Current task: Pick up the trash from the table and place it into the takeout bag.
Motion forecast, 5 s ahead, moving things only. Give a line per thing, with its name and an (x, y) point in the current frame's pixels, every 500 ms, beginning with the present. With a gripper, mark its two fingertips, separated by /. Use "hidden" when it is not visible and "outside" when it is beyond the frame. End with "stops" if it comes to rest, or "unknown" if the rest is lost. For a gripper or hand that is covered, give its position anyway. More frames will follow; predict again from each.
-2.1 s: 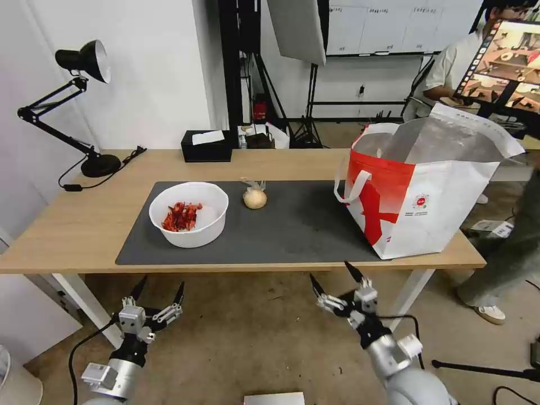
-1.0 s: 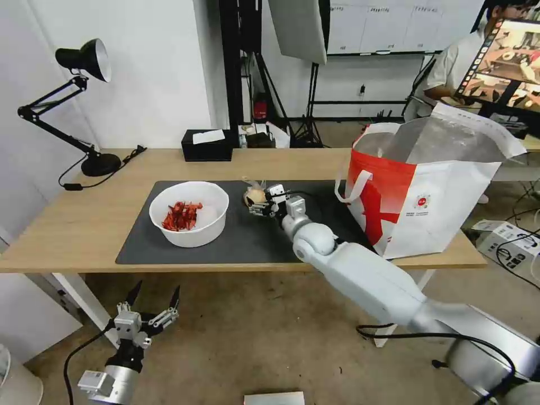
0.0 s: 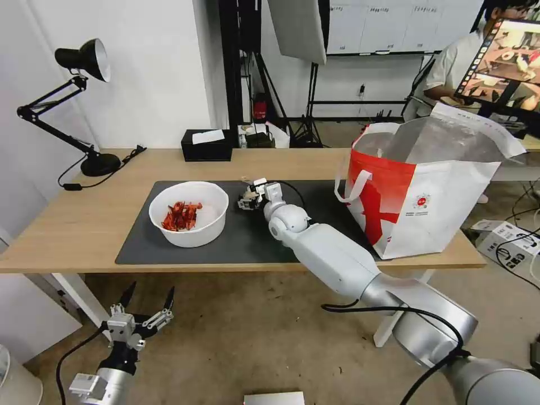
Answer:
egg in clear plastic wrap: (254, 196) (251, 197) (253, 197) (284, 171) (334, 136) (384, 101) (407, 114) (410, 121) hidden hidden hidden
robot's left gripper: (134, 285)/(174, 289) (129, 286)/(169, 289) (125, 288)/(165, 291) (125, 287)/(166, 290) (124, 286)/(165, 289) (133, 283)/(173, 287) (136, 281)/(176, 285) (134, 278)/(174, 282) (136, 274)/(176, 278) (133, 274)/(174, 278) (131, 277)/(172, 280)
robot's right gripper: (266, 189)/(240, 197) (263, 193)/(238, 201) (257, 197)/(246, 200) (258, 195)/(255, 196) (271, 162)/(268, 163) (382, 106)/(377, 107) (403, 123)/(399, 123) (419, 124)/(391, 124) (431, 125)/(384, 125) (370, 133)/(329, 141) (349, 207)/(314, 224)

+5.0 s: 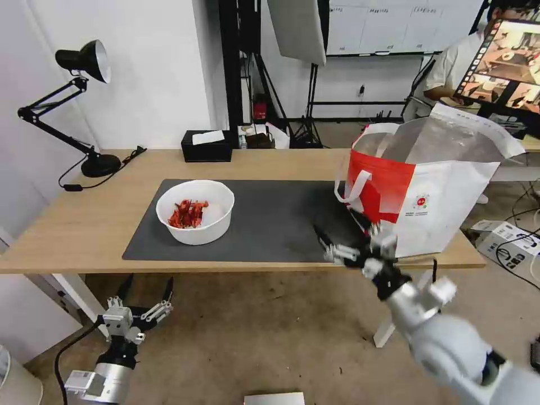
robot's left gripper: (131, 277)/(172, 280) (135, 278)/(176, 281) (134, 275)/(174, 279) (123, 217)/(162, 219) (128, 213)/(159, 208) (125, 219)/(152, 206) (134, 215)/(161, 203) (137, 216)/(165, 205) (148, 217)/(176, 207) (155, 215)/(174, 208) (163, 214)/(167, 212)
robot's right gripper: (349, 207)/(314, 224) (360, 272)/(324, 283) stops

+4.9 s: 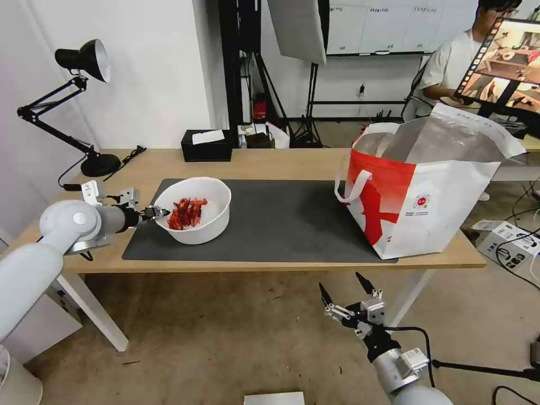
white bowl of crayfish shells: (192, 210) (195, 204) (235, 180) (310, 151) (373, 102) (414, 91) (421, 96) (412, 114) (412, 134) (410, 153) (390, 177)
robot's left gripper: (162, 214)/(169, 212) (167, 204)/(167, 204) (192, 175)/(193, 175) (280, 129)/(280, 129) (328, 86)/(328, 86) (372, 83)/(372, 83) (365, 89)/(365, 89) (370, 103)/(371, 103) (373, 110)/(373, 110) (373, 132)/(373, 132) (364, 140)/(372, 142)

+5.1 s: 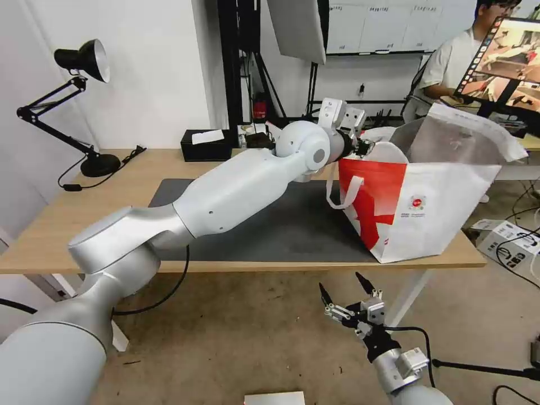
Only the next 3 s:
robot's left gripper: (362, 141)/(375, 145) (349, 141)/(381, 149) (329, 117)/(368, 122) (255, 122)/(290, 128) (183, 155)/(219, 169) (153, 186)/(192, 195) (120, 246)/(162, 249)

